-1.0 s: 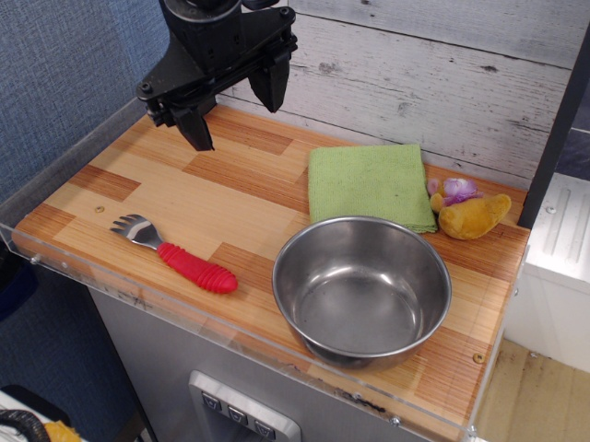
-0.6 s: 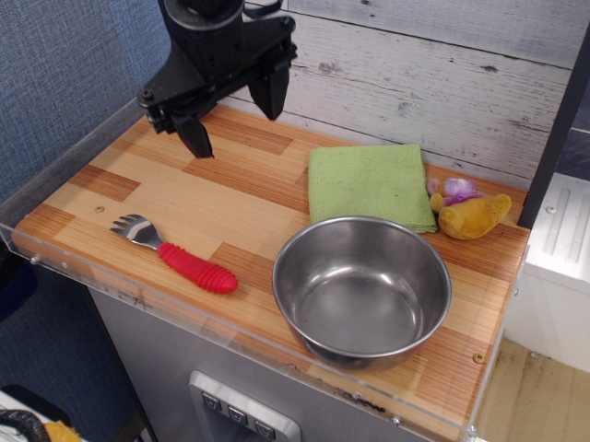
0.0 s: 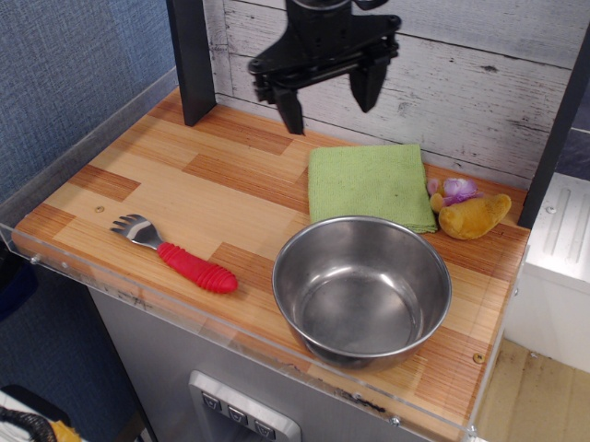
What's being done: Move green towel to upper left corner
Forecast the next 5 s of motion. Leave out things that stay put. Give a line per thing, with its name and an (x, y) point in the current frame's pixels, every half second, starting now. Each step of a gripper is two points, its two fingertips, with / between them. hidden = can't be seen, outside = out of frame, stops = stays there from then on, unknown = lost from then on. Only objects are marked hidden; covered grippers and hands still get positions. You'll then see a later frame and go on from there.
green towel: (369, 188) (369, 188) (369, 188) (368, 188) (367, 188) (338, 184) (287, 173) (248, 161) (211, 149) stops
black robot gripper: (297, 134)/(366, 112) (328, 165)/(392, 149) (336, 192)/(395, 180) (336, 203)/(393, 190) (332, 208)/(387, 194) (305, 204)/(359, 188) (255, 192)/(305, 173) (220, 181)/(267, 161) (185, 168)/(230, 147) (189, 159)/(233, 138) (197, 112)/(247, 89)

